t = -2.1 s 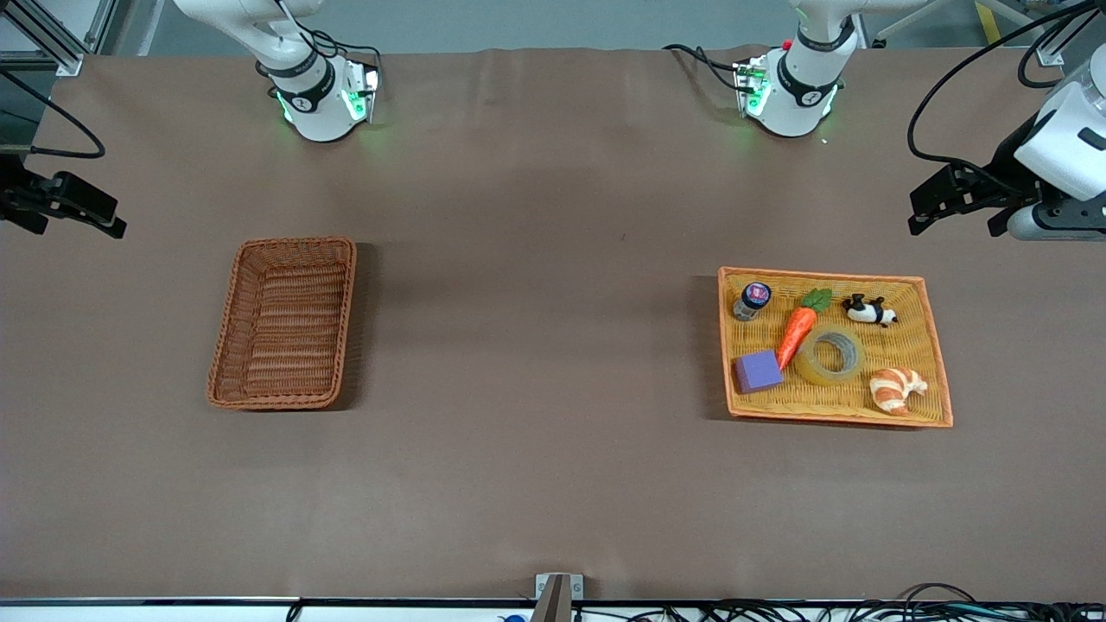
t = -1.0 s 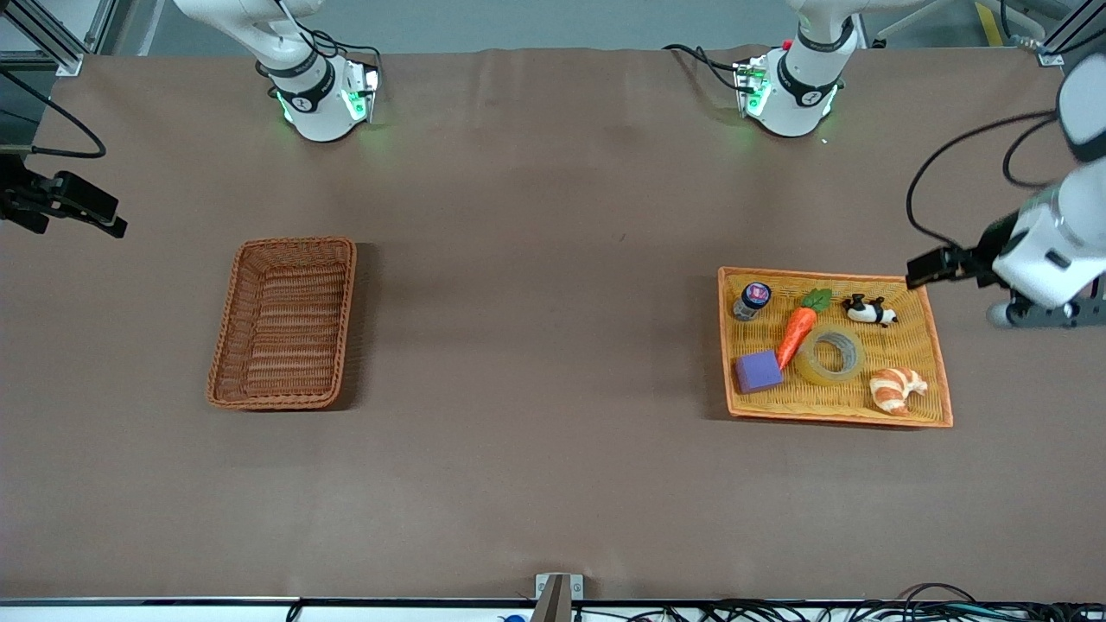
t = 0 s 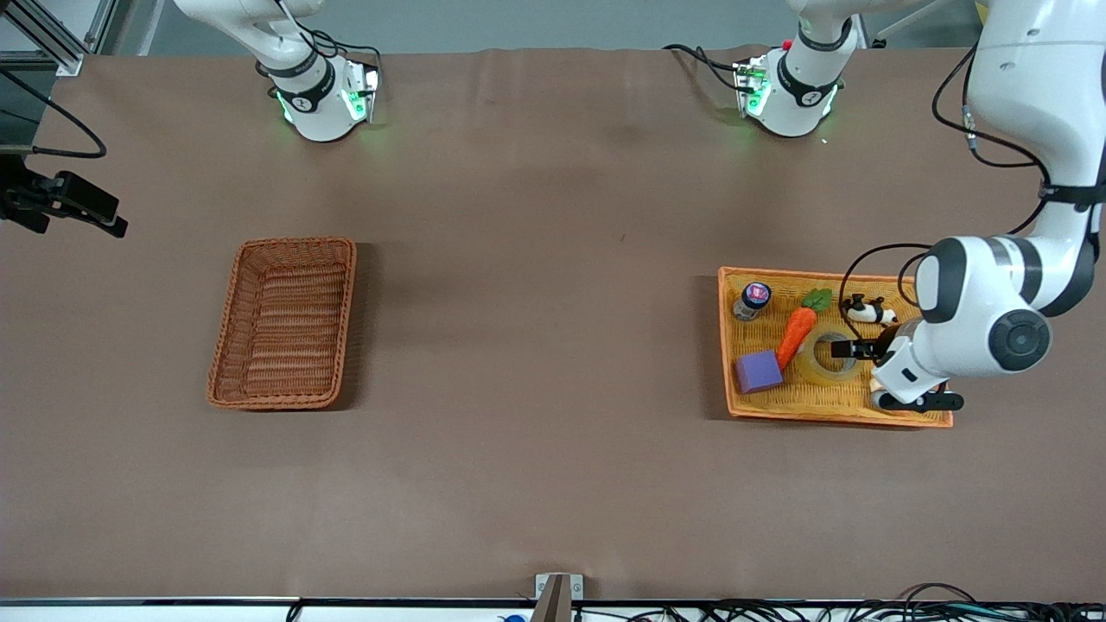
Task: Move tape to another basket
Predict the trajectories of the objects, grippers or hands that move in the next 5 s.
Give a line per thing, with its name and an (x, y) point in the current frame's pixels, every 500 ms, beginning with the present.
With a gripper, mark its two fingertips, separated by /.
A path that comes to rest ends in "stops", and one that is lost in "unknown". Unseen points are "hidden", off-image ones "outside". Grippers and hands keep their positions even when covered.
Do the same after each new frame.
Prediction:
yellow tape roll: (829, 356) (829, 356) (825, 354) (799, 355) (672, 335) (553, 318) (516, 314) (510, 315) stops
robot's left gripper: (837, 351)/(886, 351) (825, 361)/(870, 361) (840, 362)/(854, 362) (850, 364)/(862, 364) (696, 335)/(709, 336) (571, 320)/(582, 320) (515, 307)/(525, 309) (507, 307)/(530, 310) (538, 295)/(585, 299) (631, 294)/(686, 299) (684, 283)/(747, 284)
robot's right gripper: (50, 227)/(122, 231) (51, 226)/(122, 230) (51, 226)/(122, 230) (51, 226)/(122, 230) (51, 226)/(122, 230) (51, 226)/(123, 229) (51, 225)/(123, 229) (51, 225)/(123, 229) (93, 229)/(164, 227) (299, 255)/(362, 248) (434, 299)/(485, 295)

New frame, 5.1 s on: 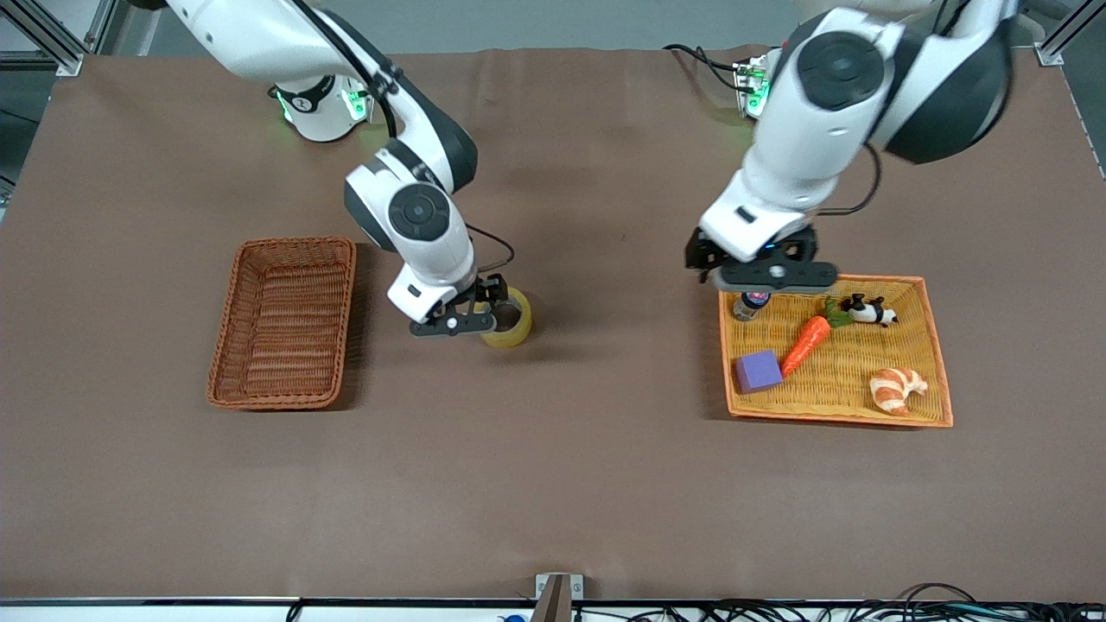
yellow tape roll: (503, 316) (503, 316) (503, 316) (504, 316) (499, 320) (489, 329) (423, 331) (302, 330) (264, 327) (287, 316) (297, 315)
robot's left gripper: (704, 277)/(768, 279) (815, 255)/(884, 258) (949, 230)/(1022, 232) (932, 243)/(1003, 247) (914, 266)/(984, 271) (913, 270)/(982, 273) (905, 276)/(973, 278) (906, 277)/(974, 279) (912, 278)/(980, 279) (924, 280)/(995, 281) (932, 278)/(1004, 278)
robot's right gripper: (441, 308)/(491, 303) (464, 321)/(509, 312) (468, 320)/(512, 310) (464, 323)/(506, 312) (472, 325)/(494, 320) (467, 334)/(478, 332) (407, 329)/(420, 330) (237, 334)/(250, 334) (236, 336)/(248, 336) (256, 320)/(267, 320) (269, 318)/(281, 317)

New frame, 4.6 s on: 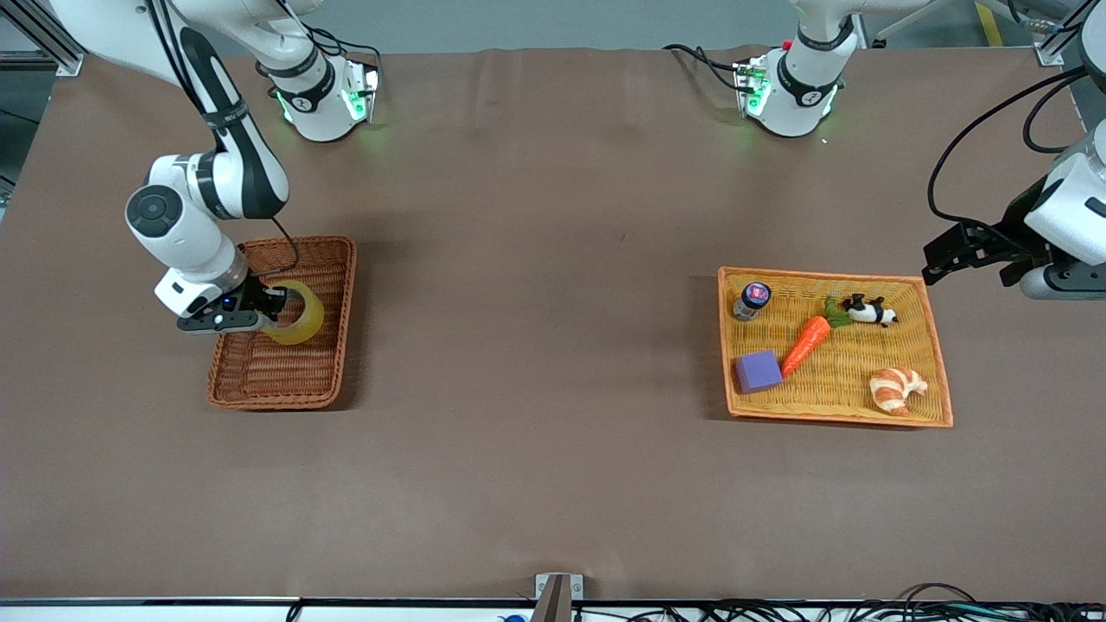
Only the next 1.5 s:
robot's right gripper: (261, 318)/(272, 317) (265, 319)/(284, 317) (204, 328)/(256, 324) (110, 286)/(172, 289)

